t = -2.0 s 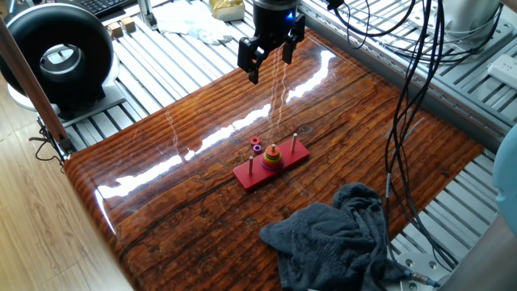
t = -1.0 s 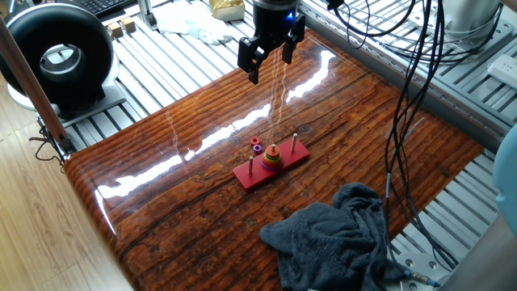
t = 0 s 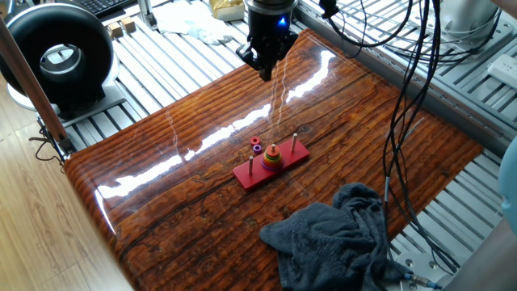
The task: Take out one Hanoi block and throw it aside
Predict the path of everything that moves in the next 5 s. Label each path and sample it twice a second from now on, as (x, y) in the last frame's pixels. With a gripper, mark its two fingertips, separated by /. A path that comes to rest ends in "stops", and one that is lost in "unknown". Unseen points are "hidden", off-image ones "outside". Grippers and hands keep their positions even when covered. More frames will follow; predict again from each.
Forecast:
gripper: (265, 79)/(265, 78) (259, 82)/(259, 82) (260, 91)/(260, 91) (263, 103)/(264, 103) (272, 112)/(272, 112) (274, 118)/(275, 118) (268, 116)/(272, 115) (260, 124)/(271, 121) (262, 126)/(276, 121) (263, 130)/(278, 125) (265, 134)/(280, 127)

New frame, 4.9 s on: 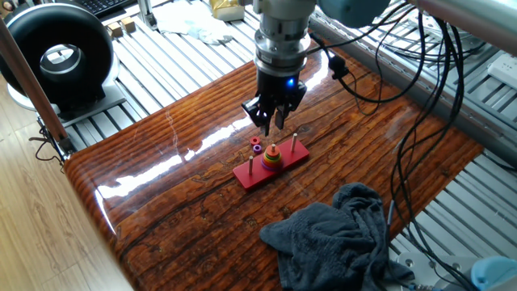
gripper: (264, 133)/(279, 127) (266, 137)/(281, 129) (262, 141)/(278, 134) (261, 142)/(277, 134) (263, 147)/(279, 139) (266, 152)/(281, 143) (264, 148)/(279, 138) (264, 150)/(278, 141) (265, 151)/(279, 141) (264, 153)/(280, 144) (275, 156)/(290, 147)

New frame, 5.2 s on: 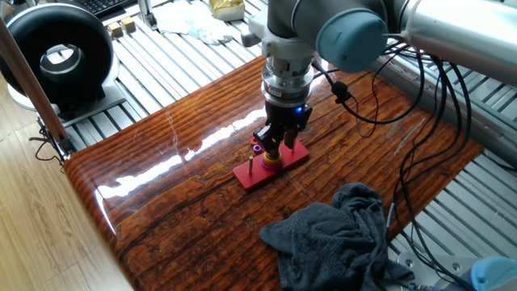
gripper: (274, 156)/(289, 146) (267, 154)/(283, 146) (265, 153)/(280, 144) (266, 153)/(279, 145) (265, 153)/(278, 145) (265, 152)/(278, 145) (264, 153)/(277, 145) (266, 157)/(279, 150) (269, 157)/(279, 152) (271, 155)/(278, 151) (272, 153)/(278, 150)

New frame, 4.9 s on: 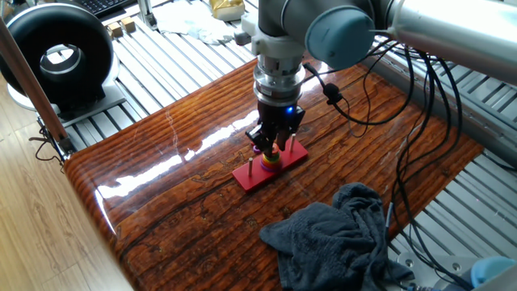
orange Hanoi ring: (272, 150) (275, 144) (272, 137) (267, 129) (262, 122) (260, 121) (258, 120) (260, 120) (255, 128) stops
gripper: (272, 154)/(278, 151) (273, 150)/(279, 147) (271, 142)/(277, 139) (265, 133)/(270, 131) (260, 127)/(264, 124) (257, 124)/(261, 122) (255, 125)/(262, 120) (255, 126)/(264, 119) (254, 128)/(266, 119) (257, 126)/(265, 121) (265, 115)/(265, 114)

